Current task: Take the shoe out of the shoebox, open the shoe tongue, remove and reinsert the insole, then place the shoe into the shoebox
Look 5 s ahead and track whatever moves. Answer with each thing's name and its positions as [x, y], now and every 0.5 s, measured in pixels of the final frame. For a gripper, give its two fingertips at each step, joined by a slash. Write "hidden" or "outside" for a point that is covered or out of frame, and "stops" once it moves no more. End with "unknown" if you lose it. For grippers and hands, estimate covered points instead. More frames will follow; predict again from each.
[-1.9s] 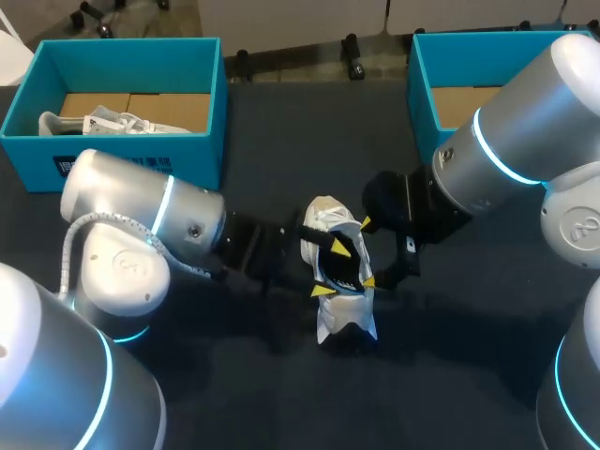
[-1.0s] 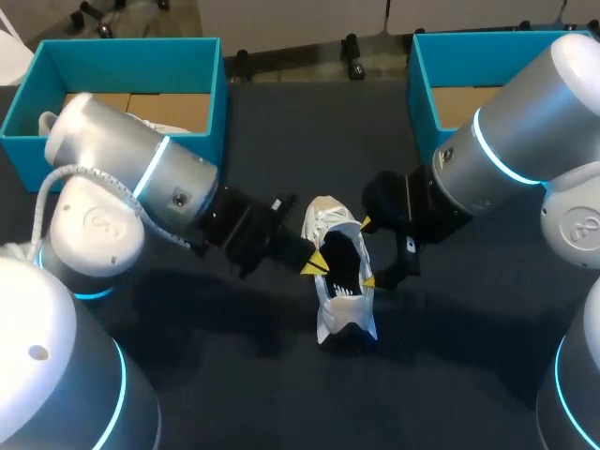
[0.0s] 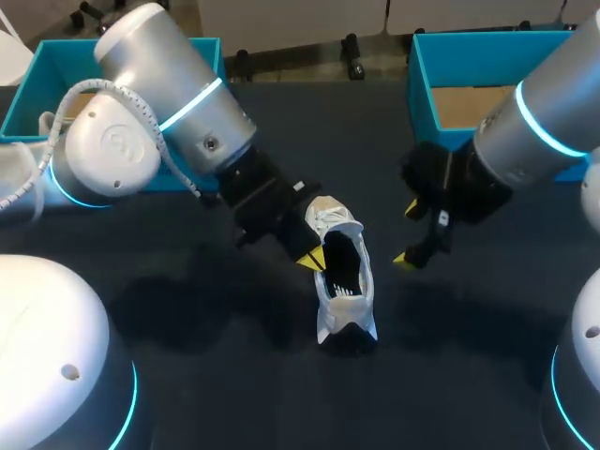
robot's left gripper: [322, 267]/[321, 268] [323, 267]/[322, 267] [325, 265]/[320, 269] [317, 264]/[316, 265] [311, 251]/[310, 252] [326, 252]/[325, 253] [336, 263]/[335, 263] [338, 276]/[337, 276] [342, 286]/[341, 286] [342, 297]/[341, 297] [345, 296]/[344, 296]
robot's right gripper: [401, 264]/[411, 221] [443, 247]/[453, 207] [481, 226]/[490, 184] [513, 219]/[516, 174] stops

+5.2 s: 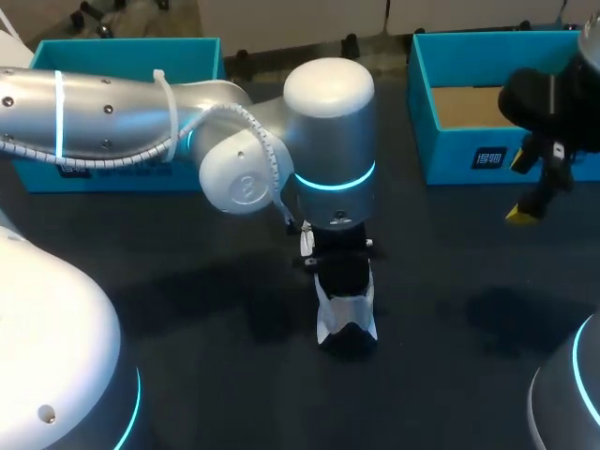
robot's left gripper: [341, 299]/[340, 299] [344, 315]/[344, 315] [343, 307]/[342, 307] [343, 287]/[342, 288] [344, 265]/[343, 265] [344, 259]/[331, 261] [360, 261]/[310, 268] [363, 258]/[312, 265] [362, 247]/[311, 254] [368, 222]/[316, 231] [356, 205]/[323, 211]

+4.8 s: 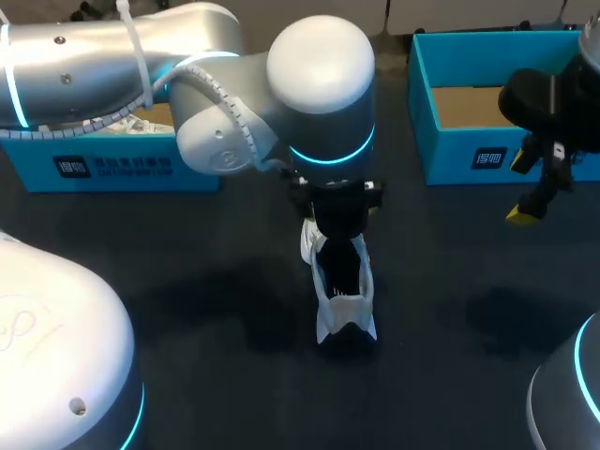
robot's left gripper: [364, 207]/[315, 215] [347, 216]/[328, 219] [343, 238]/[319, 240] [340, 233]/[320, 236] [347, 244]/[323, 246] [349, 251]/[324, 254] [342, 256]/[329, 259] [347, 260]/[323, 265] [337, 245]/[291, 257] [320, 233]/[266, 247] [317, 233]/[263, 248]

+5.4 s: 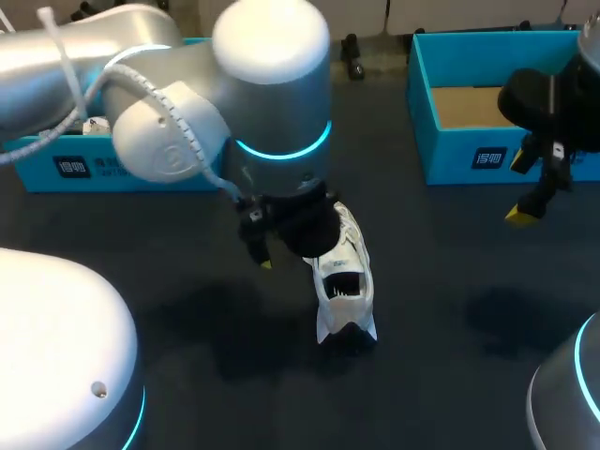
white sneaker: [340, 274] [340, 274] [340, 274] [340, 274] [340, 274] [340, 274] [340, 274] [340, 274] [335, 262] [330, 251] [324, 239]
robot's left gripper: [317, 233]/[270, 262] [319, 234]/[292, 276] [302, 246]/[302, 298] [306, 250]/[318, 302] [327, 268]/[334, 319] [340, 281]/[348, 331] [346, 296]/[353, 346] [347, 305]/[352, 354] [347, 319]/[350, 343] [343, 332]/[344, 341] [340, 301]/[342, 309]

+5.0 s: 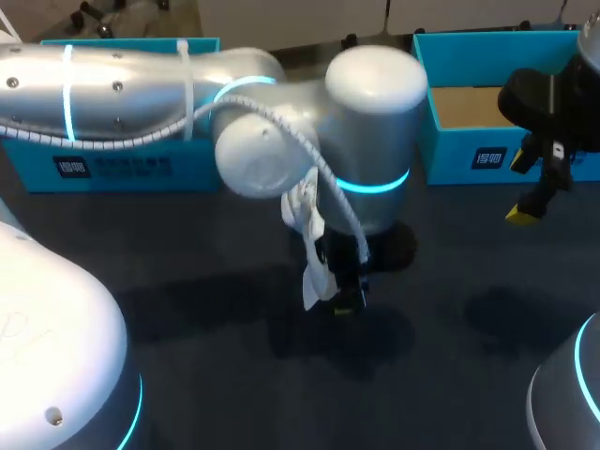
white sneaker: [324, 239] [315, 205] [306, 170] [269, 147] [221, 128] [179, 110] [137, 92] [112, 81] [114, 80] [107, 66] [85, 43]
robot's left gripper: [340, 301]/[342, 309] [336, 259]/[338, 268] [321, 234]/[322, 243] [274, 210]/[274, 218] [220, 187]/[220, 194] [166, 161]/[165, 168] [117, 135]/[117, 142] [110, 128]/[109, 134] [114, 135]/[113, 141] [103, 108]/[102, 114] [74, 85]/[73, 90]

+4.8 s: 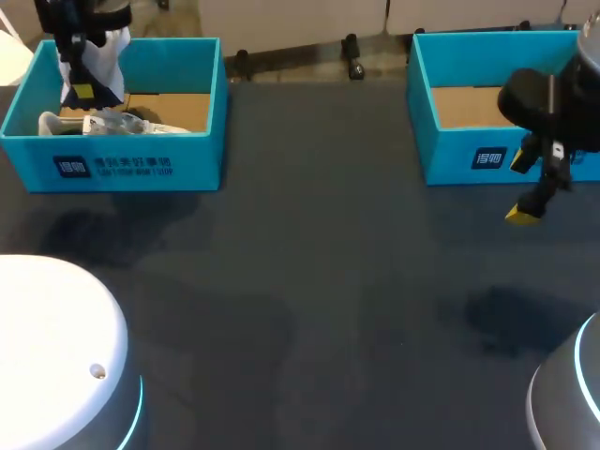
white sneaker: [93, 49] [74, 35] [65, 22] [52, 13] [53, 11] [63, 13] [75, 15] [88, 20] [94, 30] stops
robot's left gripper: [85, 88]/[85, 94] [63, 72]/[63, 77] [51, 59]/[50, 65] [38, 46]/[37, 51] [42, 46]/[41, 51] [35, 45]/[32, 50] [24, 34]/[17, 38] [22, 32]/[13, 33] [18, 34]/[8, 33] stops

